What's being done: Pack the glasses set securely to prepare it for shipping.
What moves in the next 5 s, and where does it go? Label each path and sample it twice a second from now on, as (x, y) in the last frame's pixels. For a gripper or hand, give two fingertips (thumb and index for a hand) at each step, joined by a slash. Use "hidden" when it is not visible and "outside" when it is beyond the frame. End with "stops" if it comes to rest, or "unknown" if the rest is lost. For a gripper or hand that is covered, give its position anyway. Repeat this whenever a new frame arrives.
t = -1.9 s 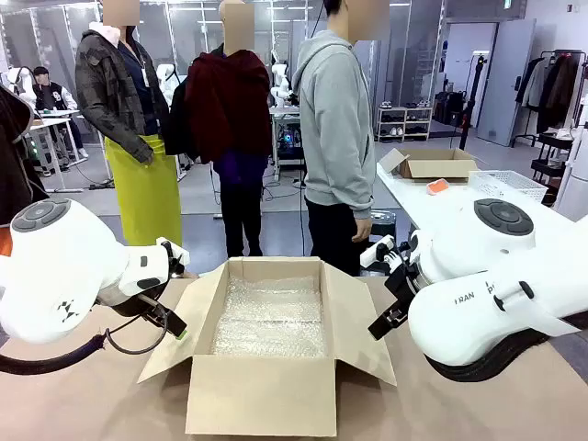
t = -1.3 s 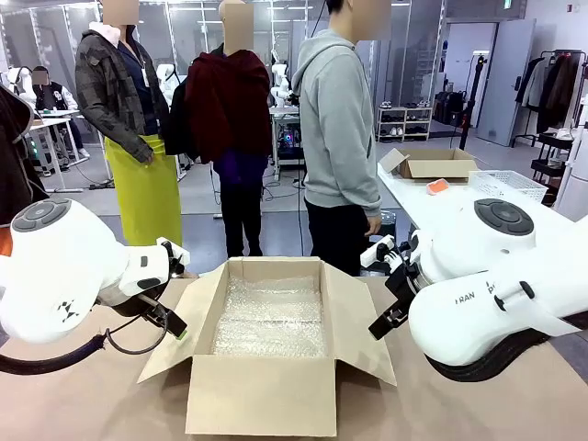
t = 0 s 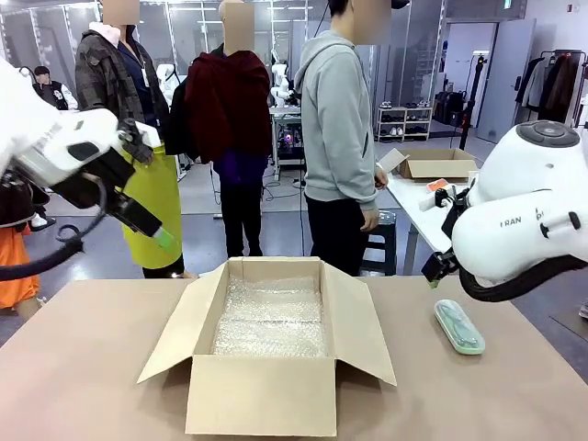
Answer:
green glasses case: (459, 326) (459, 326) (459, 326) (459, 327) (460, 327) (447, 315) (412, 283) (377, 252) (319, 256) (286, 282) (280, 302)
hand on the left: (376, 224)/(362, 231) (381, 219)/(374, 225) (459, 184)/(458, 190) (505, 164)/(508, 169) outside (511, 164)/(511, 173) outside outside outside (406, 126)/(413, 131) (404, 138)/(404, 148)
hand on the right: (384, 177)/(383, 186) (424, 176)/(431, 182) (420, 169)/(425, 173) (418, 164)/(422, 168) outside outside outside outside outside outside (395, 149)/(403, 154)
robot's left gripper: (166, 241)/(143, 226) (130, 238)/(114, 223) (126, 242)/(110, 228) stops
robot's right gripper: (471, 272)/(433, 285) (480, 287)/(440, 293) (484, 310)/(445, 313) (480, 322)/(442, 323) (470, 333)/(447, 333) (470, 324)/(444, 324) (451, 270)/(427, 273) (388, 246)/(375, 256) (316, 253)/(311, 266) (285, 280)/(282, 294) (281, 300)/(278, 315)

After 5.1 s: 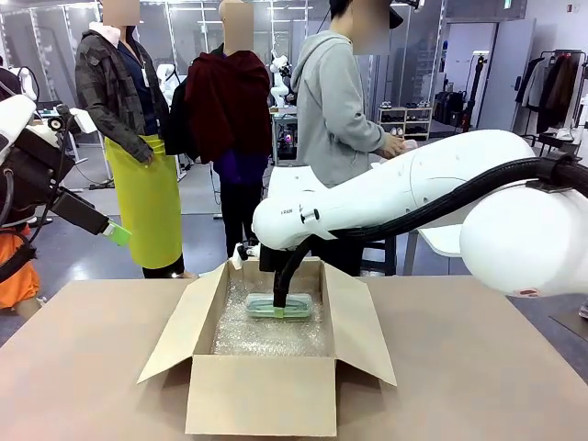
pink glasses case: (404, 147) hidden hidden hidden hidden hidden hidden (413, 159) (412, 162) (409, 165) (407, 164)
hand on the left: (403, 141)/(402, 152) outside (340, 241)/(329, 247) outside outside (391, 226)/(378, 234) (372, 238)/(357, 244) (353, 248)/(335, 254) (338, 249)/(318, 249) (350, 251)/(340, 257) (352, 253)/(342, 258)
hand on the right: (395, 149)/(403, 154) (406, 146)/(412, 151) (412, 146)/(416, 150) (412, 147)/(416, 151) (408, 149)/(413, 153) outside outside (410, 152)/(419, 166) (413, 155)/(425, 169) (413, 156)/(422, 172) (411, 155)/(419, 171)
robot's right gripper: (281, 298)/(278, 316) (278, 295)/(275, 316) (280, 296)/(276, 317) (280, 296)/(276, 317) (280, 296)/(276, 317) (297, 260)/(290, 281) (348, 249)/(331, 267) (430, 257)/(400, 270) (465, 260)/(433, 271) stops

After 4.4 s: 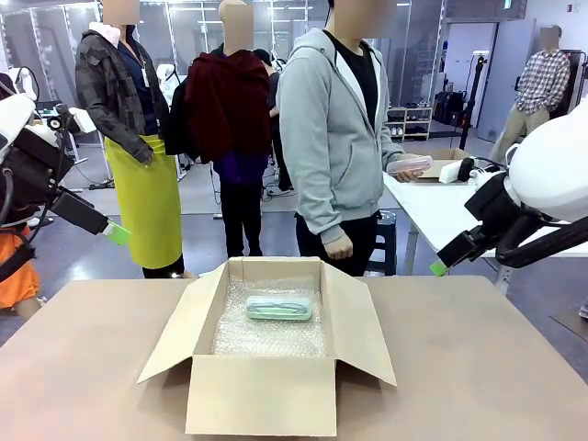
pink glasses case: (410, 165) (407, 164) (404, 163) (404, 161) (406, 158) stops
hand on the left: (350, 251)/(339, 256) (352, 252)/(342, 258) (354, 254)/(344, 259) (356, 253)/(346, 259) (357, 251)/(348, 256) (359, 248)/(349, 254) stops
hand on the right: (413, 156)/(423, 172) (411, 155)/(420, 171) (409, 155)/(417, 170) (408, 153)/(416, 168) (408, 152)/(417, 166) stops

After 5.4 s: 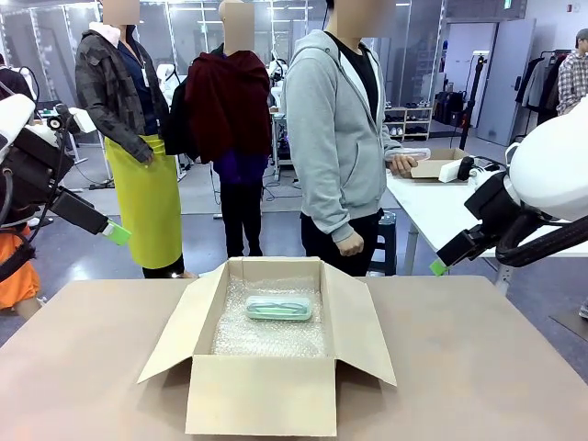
pink glasses case: (408, 155) (408, 155) (408, 155) (408, 155) (408, 155) (407, 156) (407, 158) (407, 165) (407, 180) (424, 236) (439, 289)
hand on the left: (361, 247)/(352, 253) (361, 247)/(352, 253) (362, 247)/(352, 253) (362, 247)/(353, 253) (362, 247)/(353, 253) (364, 246)/(355, 252) (368, 243)/(361, 249) (387, 213)/(386, 221) (404, 180)/(413, 193) (421, 226)/(427, 243) (435, 255)/(437, 273)
hand on the right: (408, 151)/(417, 164) (408, 151)/(417, 164) (408, 151)/(418, 164) (408, 151)/(418, 164) (408, 151)/(417, 164) (408, 151)/(417, 164) (409, 151)/(418, 165) (416, 155)/(418, 173) (413, 168)/(411, 182) (407, 175)/(405, 190) (407, 176)/(405, 190)

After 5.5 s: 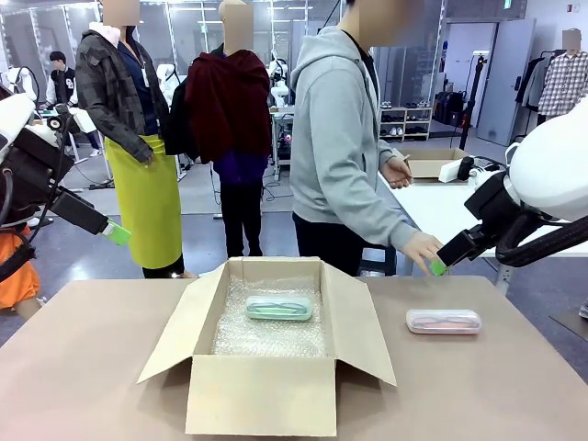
pink glasses case: (444, 322) (444, 322) (444, 322) (444, 322) (444, 322) (444, 322) (444, 322) (444, 322) (444, 322) (444, 318) (447, 300)
hand on the left: (439, 250)/(440, 267) (359, 243)/(352, 252) (404, 221)/(397, 232) (409, 207)/(407, 216) (414, 192)/(418, 200) (416, 186)/(418, 195) (416, 186)/(411, 196) outside outside outside outside
hand on the right: (410, 173)/(407, 186) (426, 162)/(423, 171) (427, 162)/(424, 170) (420, 166)/(419, 174) (413, 171)/(415, 178) outside outside outside (451, 176)/(457, 176) (449, 179)/(455, 183) (439, 170)/(445, 174)
robot's right gripper: (466, 259)/(435, 270) (470, 256)/(438, 267) (473, 244)/(442, 249) (458, 243)/(432, 251) (463, 254)/(461, 271) (460, 248)/(463, 267) (444, 263)/(458, 288) (443, 293)/(457, 316) (440, 312)/(453, 335) (442, 318)/(452, 339) (444, 324)/(448, 334)

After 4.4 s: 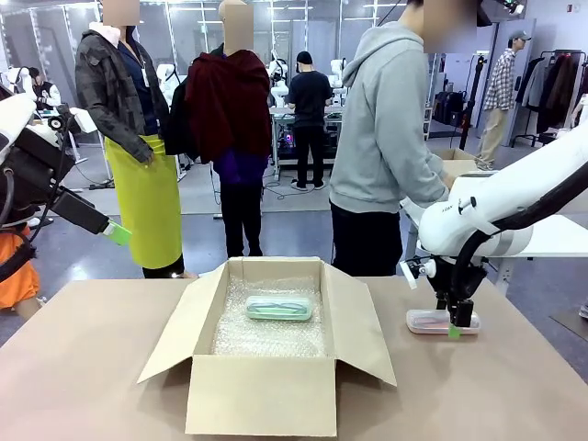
pink glasses case: (444, 322) (446, 304) (449, 285) (438, 271) (372, 269) (311, 280) (289, 309) (284, 333) (284, 339) stops
hand on the left: outside outside outside (432, 170)/(437, 178) outside outside outside (441, 122)/(447, 126) (441, 104)/(443, 111) outside outside
hand on the right: (451, 181)/(457, 185) (441, 171)/(447, 176) (431, 162)/(437, 168) (424, 154)/(429, 161) outside outside outside outside outside outside outside
robot's right gripper: (442, 316)/(453, 338) (444, 323)/(449, 336) (444, 307)/(451, 323) (444, 265)/(451, 280) (375, 261)/(376, 274) (314, 280)/(310, 293) (296, 309)/(290, 323) (288, 330)/(284, 346) (288, 330)/(284, 351) (291, 317)/(286, 342) (291, 318)/(287, 342)

